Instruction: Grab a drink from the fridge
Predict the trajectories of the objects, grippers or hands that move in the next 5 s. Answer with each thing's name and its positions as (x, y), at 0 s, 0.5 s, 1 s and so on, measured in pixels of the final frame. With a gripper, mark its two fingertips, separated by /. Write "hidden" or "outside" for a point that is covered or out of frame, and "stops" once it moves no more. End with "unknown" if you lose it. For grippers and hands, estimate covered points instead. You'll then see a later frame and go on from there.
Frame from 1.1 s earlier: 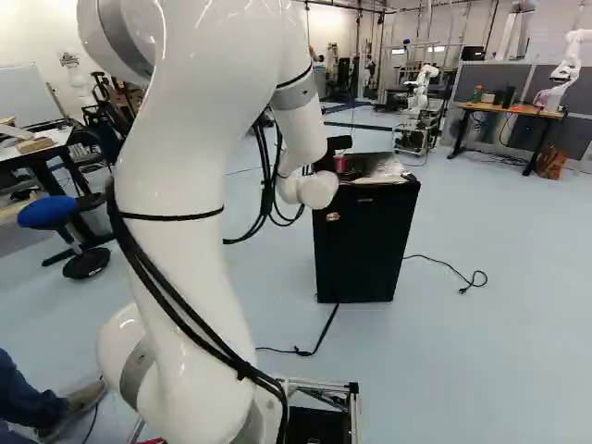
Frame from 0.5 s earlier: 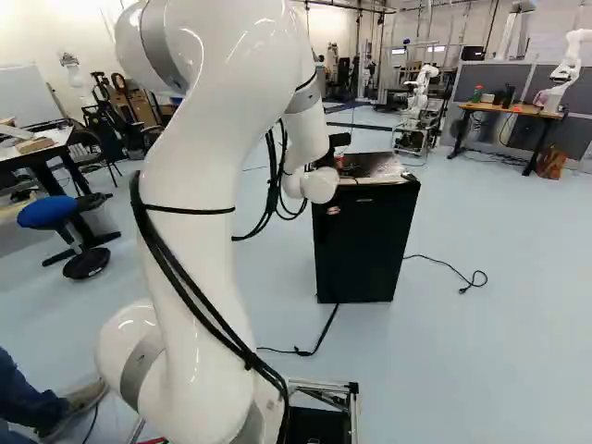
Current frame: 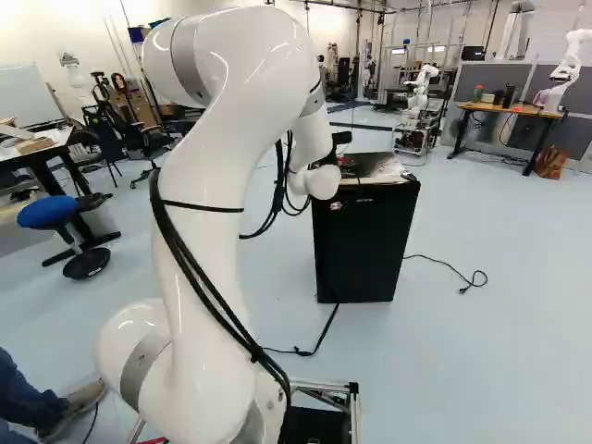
red soda can: (339, 164) (339, 164) (339, 164) (339, 162) (340, 153) (340, 143) (340, 143) (333, 146) (322, 153) (308, 164) (293, 181)
robot's right gripper: (322, 166)/(354, 163) (325, 164)/(356, 161) (327, 163)/(358, 161) (337, 159)/(349, 158) (337, 151)/(349, 150) (338, 142)/(350, 141) (336, 142)/(348, 141) (330, 144)/(342, 143) (319, 148)/(332, 147) (304, 158)/(317, 158) (288, 175)/(302, 175)

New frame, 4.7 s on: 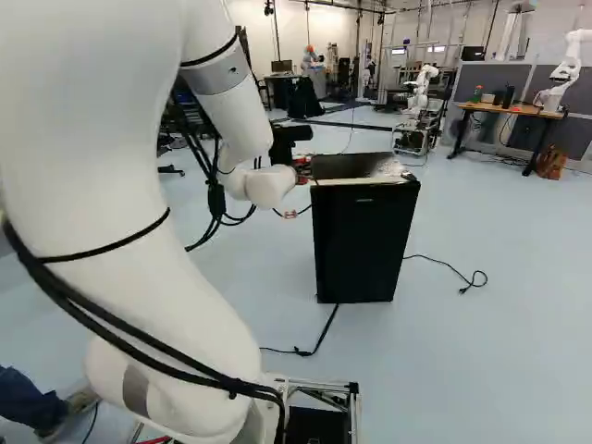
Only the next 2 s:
red soda can: (301, 170) (287, 188) (277, 203) (273, 213) (272, 217)
robot's right gripper: (297, 165)/(311, 164) (283, 182)/(298, 182) (275, 197)/(290, 197) (271, 206)/(286, 207) (270, 208)/(285, 209)

